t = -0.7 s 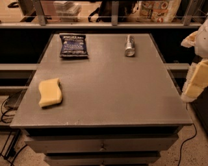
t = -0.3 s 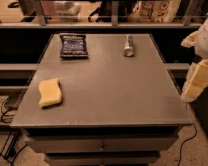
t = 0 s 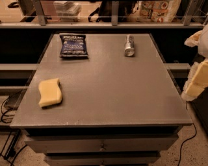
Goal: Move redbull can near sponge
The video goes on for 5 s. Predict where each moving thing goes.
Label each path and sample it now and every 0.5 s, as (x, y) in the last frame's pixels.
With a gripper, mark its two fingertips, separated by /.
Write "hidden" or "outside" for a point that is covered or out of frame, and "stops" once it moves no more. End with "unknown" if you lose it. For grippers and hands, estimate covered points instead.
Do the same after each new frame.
robot gripper with yellow fingers: (185, 98)/(186, 43) (175, 90)/(184, 40) (166, 84)/(180, 37) (159, 80)/(176, 36) (149, 76)/(169, 37) (136, 69)/(160, 38) (131, 64)/(155, 38) (127, 61)/(152, 38) (121, 58)/(146, 39) (115, 56)/(140, 40) (112, 55)/(135, 41)

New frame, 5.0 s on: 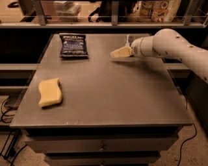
silver redbull can: (129, 46) (126, 45) (123, 42) (118, 39) (113, 35) (108, 31) (102, 34) (94, 42) (85, 54) (77, 64) (74, 72)
robot gripper with yellow fingers: (112, 55)/(135, 41) (115, 52)/(132, 44) (117, 49)/(129, 42) (117, 45)/(126, 38) (114, 41)/(122, 33) (110, 36)/(118, 28) (105, 40)/(112, 30) (98, 48)/(105, 37) (90, 59)/(96, 48) (83, 70)/(88, 58) (81, 78)/(85, 65)

